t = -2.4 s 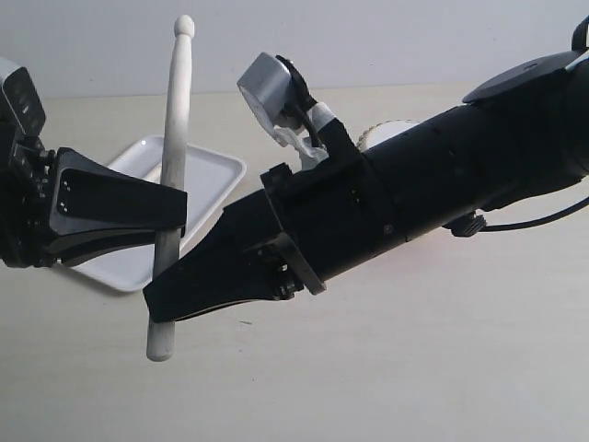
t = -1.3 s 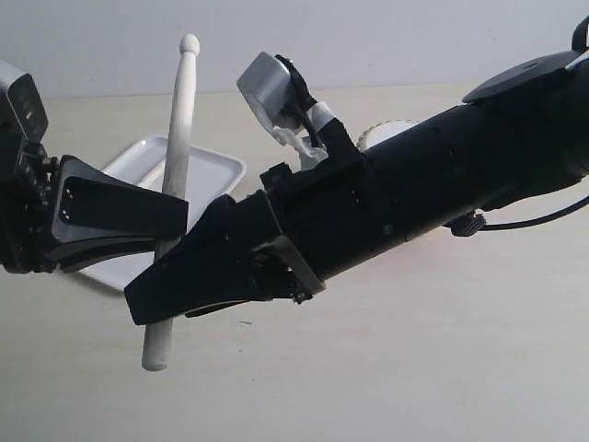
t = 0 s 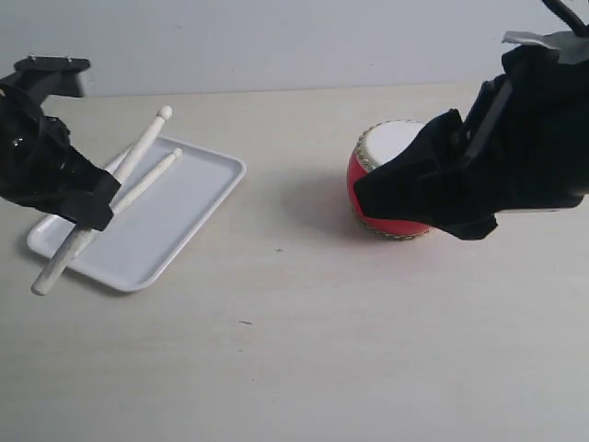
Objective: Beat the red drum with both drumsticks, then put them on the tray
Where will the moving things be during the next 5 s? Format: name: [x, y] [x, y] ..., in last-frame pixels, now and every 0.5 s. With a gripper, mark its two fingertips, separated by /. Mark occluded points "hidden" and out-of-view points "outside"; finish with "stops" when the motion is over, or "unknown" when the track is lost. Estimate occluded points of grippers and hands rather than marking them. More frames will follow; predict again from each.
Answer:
white wooden drumstick: [99, 203] [130, 213] [141, 204] [151, 209] [163, 217] [159, 217] stops
robot's left gripper: [92, 220]/[106, 224] [124, 233]/[136, 237] [132, 215]/[145, 220] [130, 219]/[148, 225] [115, 198]/[157, 209] [158, 158]/[159, 158] [79, 154]/[80, 154] [59, 182]/[59, 182] [116, 205]/[116, 205] [118, 213]/[119, 214] [89, 201]/[89, 201]
robot's right gripper: [354, 203]/[414, 170] [364, 233]/[423, 197] [364, 233]/[423, 197] [367, 239]/[426, 204] [368, 239]/[427, 204] [419, 176]/[429, 170] [426, 146]/[426, 146] [408, 131]/[408, 131] stops

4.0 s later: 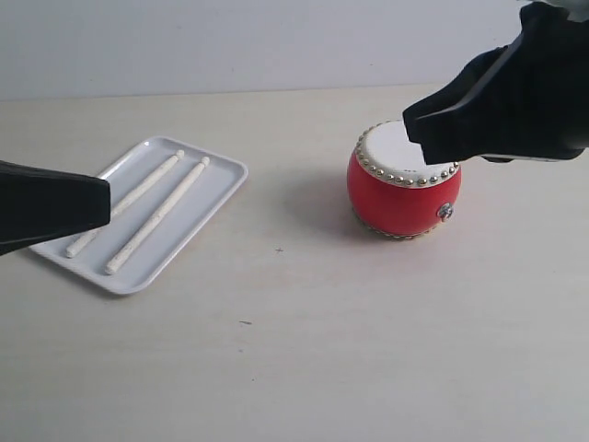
robot's left gripper: [116, 205]/[116, 205] [118, 213]/[119, 214] [89, 201]/[89, 201] outside outside outside outside outside outside stops

